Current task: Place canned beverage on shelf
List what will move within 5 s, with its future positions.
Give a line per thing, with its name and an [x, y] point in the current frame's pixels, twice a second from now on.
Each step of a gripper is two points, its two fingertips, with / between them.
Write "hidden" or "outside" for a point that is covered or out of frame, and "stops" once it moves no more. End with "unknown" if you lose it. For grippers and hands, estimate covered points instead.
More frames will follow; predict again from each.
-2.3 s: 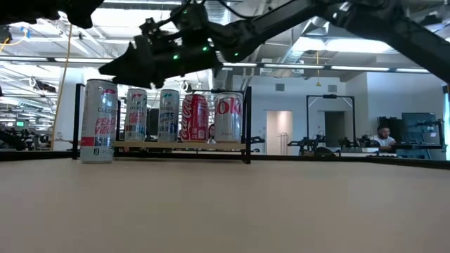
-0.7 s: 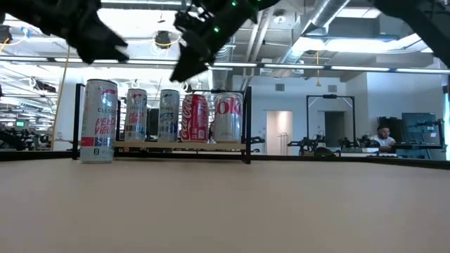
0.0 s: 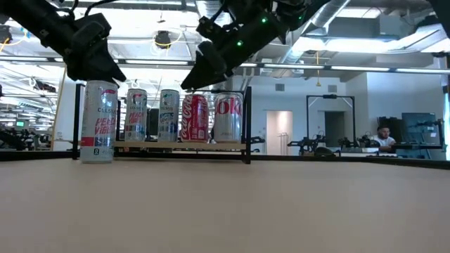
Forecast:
white and pink Celsius Peach Vibe can: [99, 121] [99, 121] [99, 121] [108, 85] [123, 93] [120, 105] [120, 108] [121, 109] stops
robot's left gripper: [122, 86]/[126, 79] [114, 94]/[118, 88] [114, 94]/[117, 89] [120, 55]/[121, 50] [133, 70]/[137, 67] [130, 83]/[136, 78] [130, 88]/[136, 83] [130, 88]/[137, 82] [130, 87]/[137, 82] [130, 79]/[139, 73] [130, 63]/[141, 56]

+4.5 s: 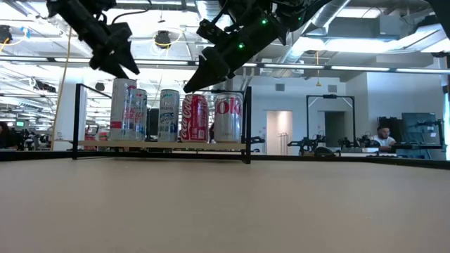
robot's left gripper: [130, 79]/[139, 73] [130, 63]/[141, 56] [117, 77]/[131, 69] [122, 80]/[136, 73] [123, 84]/[137, 77] [123, 84]/[136, 80] [122, 85]/[133, 82] [124, 84]/[131, 82] [124, 85]/[127, 82] [126, 79]/[124, 75] [129, 86]/[125, 83]

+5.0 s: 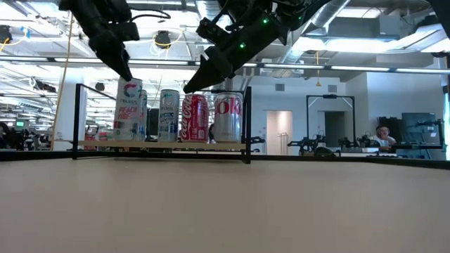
white and pink Celsius Peach Vibe can: [127, 110] [127, 110] [118, 108] [123, 109] [124, 109] [120, 109] stops
robot's left gripper: [129, 86]/[125, 83] [123, 89]/[119, 86] [123, 81]/[119, 78] [127, 88]/[122, 84] [125, 89]/[119, 85] [124, 90]/[118, 87] [125, 91]/[118, 88] [128, 81]/[121, 79] [140, 62]/[132, 57] [117, 91]/[114, 91] [115, 105]/[115, 105]

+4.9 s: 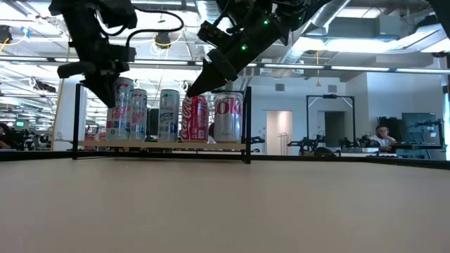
robot's left gripper: [114, 107]/[114, 107] [120, 99]/[120, 99] [113, 100]/[113, 100] [108, 101]/[108, 101] [101, 91]/[101, 91] [124, 4]/[124, 4] outside outside outside stops
robot's right gripper: [186, 102]/[194, 100] [186, 103]/[194, 100] [186, 103]/[194, 100] [186, 103]/[194, 100] [186, 102]/[194, 100] [173, 83]/[184, 86] [285, 35]/[294, 65] outside outside outside outside

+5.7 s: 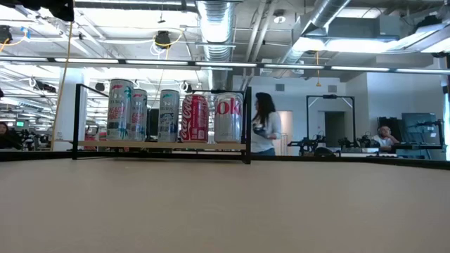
white and blue Celsius Arctic Vibe can: hidden hidden hidden [303, 95] [315, 113] [319, 124] [319, 125] [315, 125] stops
robot's right gripper: outside outside [433, 27]/outside [296, 85]/[314, 96] [312, 105]/[329, 109] [316, 115]/[334, 117] [313, 114]/[332, 117] [291, 87]/[309, 92] [292, 51]/[310, 56] [298, 81]/[311, 88] [298, 90]/[312, 94]

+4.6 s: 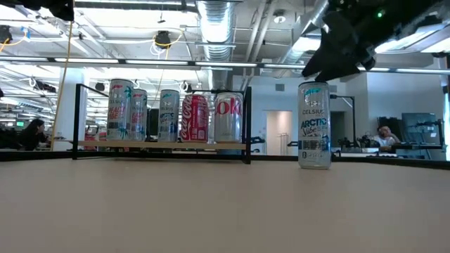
white and blue Celsius Arctic Vibe can: [314, 125] [314, 125] [314, 125] [282, 111] [201, 75] [157, 93] [158, 107] stops
robot's right gripper: [299, 84]/[312, 90] [298, 91]/[312, 94] [295, 107]/[310, 109] [294, 99]/[306, 102] [204, 43]/[218, 54] [147, 73]/[161, 79] [149, 91]/[161, 94] [152, 93]/[163, 96] [149, 89]/[164, 93] [151, 65]/[165, 71] [155, 79]/[161, 82]

